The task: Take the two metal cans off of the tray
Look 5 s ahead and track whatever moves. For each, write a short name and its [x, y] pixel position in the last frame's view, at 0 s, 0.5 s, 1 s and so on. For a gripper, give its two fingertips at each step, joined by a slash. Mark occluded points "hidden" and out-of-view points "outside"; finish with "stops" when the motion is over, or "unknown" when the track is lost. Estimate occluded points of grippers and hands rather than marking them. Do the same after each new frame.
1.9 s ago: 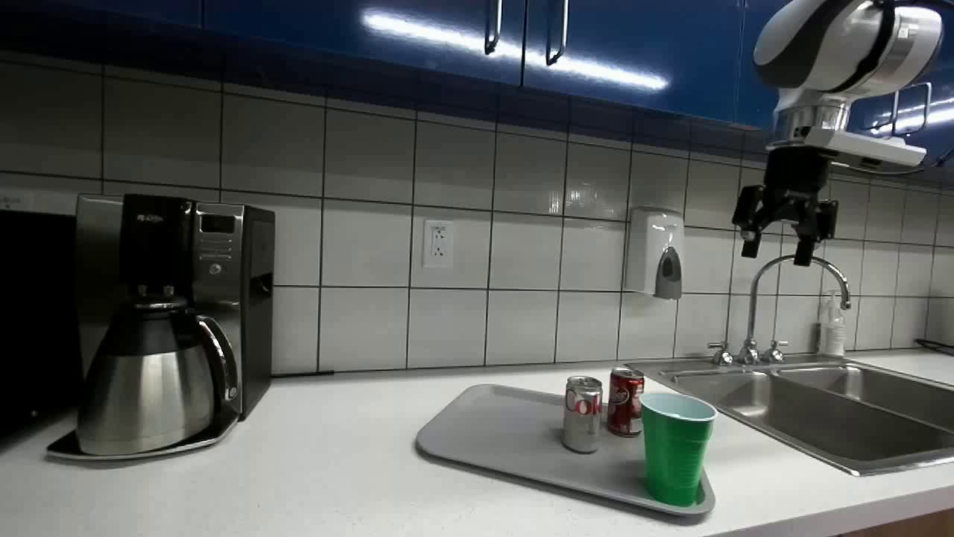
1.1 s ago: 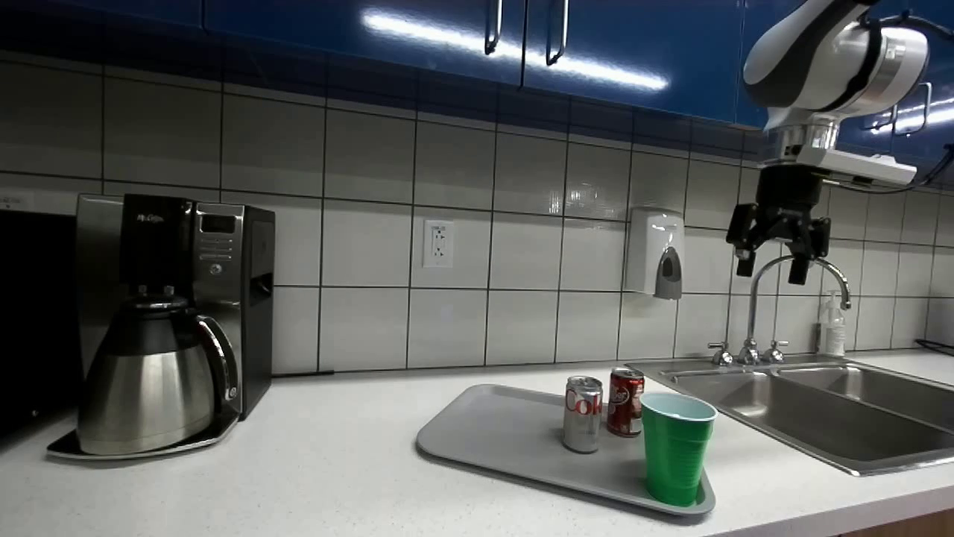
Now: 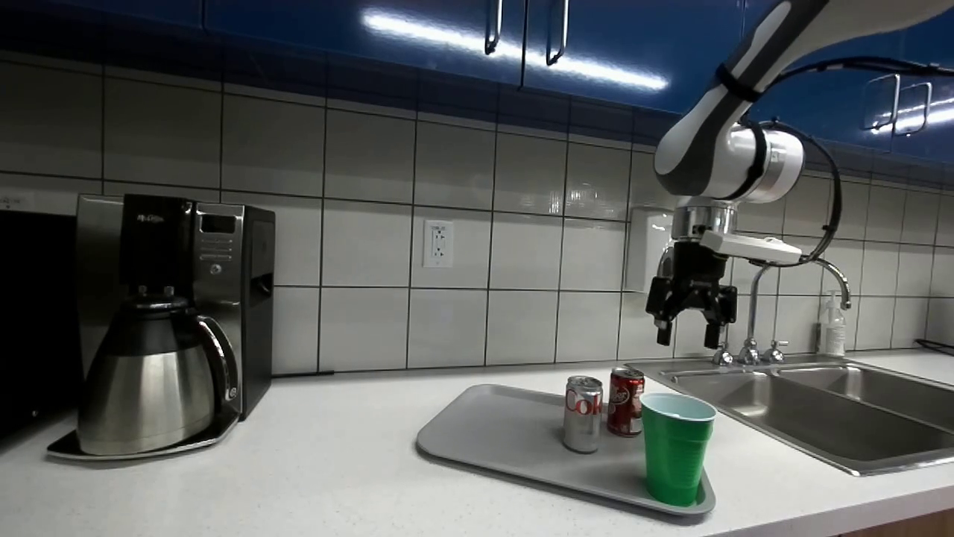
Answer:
red Dr Pepper can: [626, 403] [626, 403] [626, 403] [626, 403] [626, 403] [624, 403] [623, 403] [644, 387] [672, 373] [705, 380] [727, 393]
gripper: [708, 347]/[666, 345] [676, 356]/[636, 356] [650, 366]/[611, 367] [650, 374]/[611, 375] [647, 385]/[610, 388] [640, 390]/[607, 394] [635, 392]/[611, 395] [644, 371]/[620, 374] [687, 362]/[662, 363] [718, 366]/[692, 368] [739, 382]/[714, 386]

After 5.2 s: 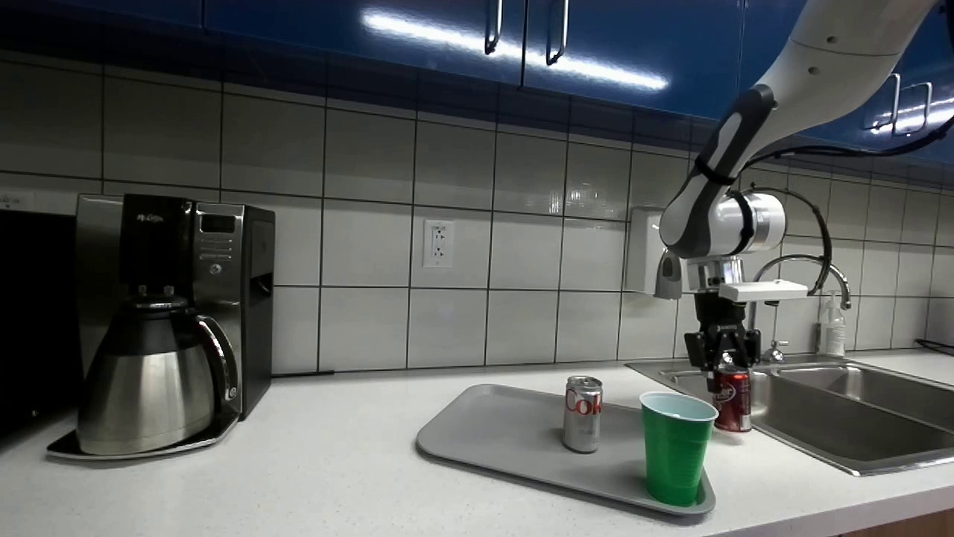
gripper: [742, 389]/[718, 392] [740, 398]/[716, 402] [742, 395]/[711, 400] [732, 353]/[697, 356] [726, 333]/[693, 336] [710, 341]/[678, 344] [681, 341]/[652, 346] [647, 343]/[615, 348] [620, 344]/[585, 351] [614, 346]/[580, 352] [615, 349]/[580, 357]

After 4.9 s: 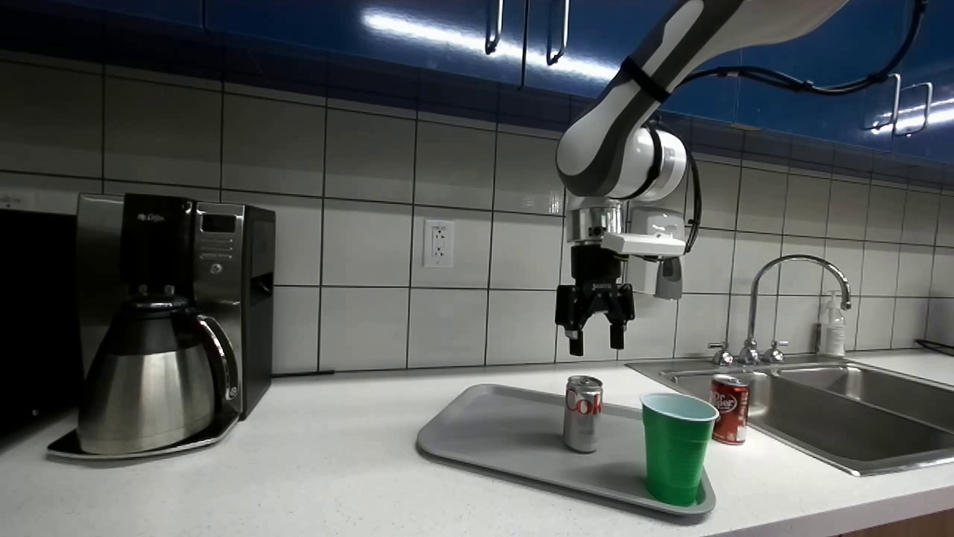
silver Diet Coke can: [583, 415] [583, 415] [583, 415] [583, 415] [583, 415] [583, 415] [581, 412] [577, 388] [587, 372] [608, 363] [619, 364]
gripper: [615, 348]/[580, 355] [612, 361]/[577, 369] [607, 378]/[573, 388] [601, 386]/[568, 399] [601, 397]/[567, 411] [601, 399]/[568, 413] [597, 405]/[574, 415] [593, 388]/[569, 396] [601, 361]/[577, 366] [624, 357]/[599, 361] [635, 359]/[610, 362]

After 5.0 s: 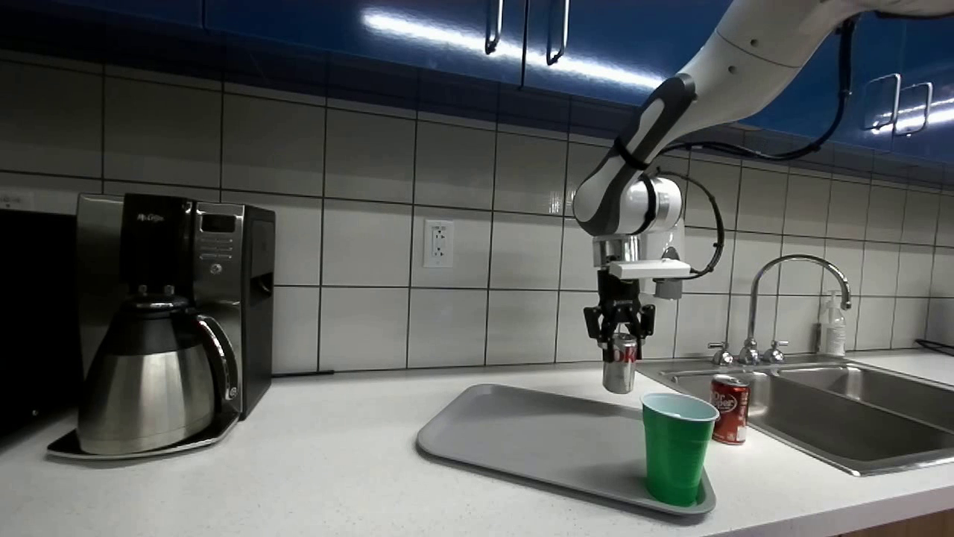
gripper: [635, 359]/[610, 362] [639, 359]/[615, 362] [642, 367]/[618, 371] [642, 372]/[618, 375] [646, 370]/[614, 374] [646, 357]/[610, 361] [650, 348]/[613, 351] [667, 354]/[628, 358] [684, 362]/[643, 366] [687, 358]/[644, 364] [704, 340]/[657, 346]

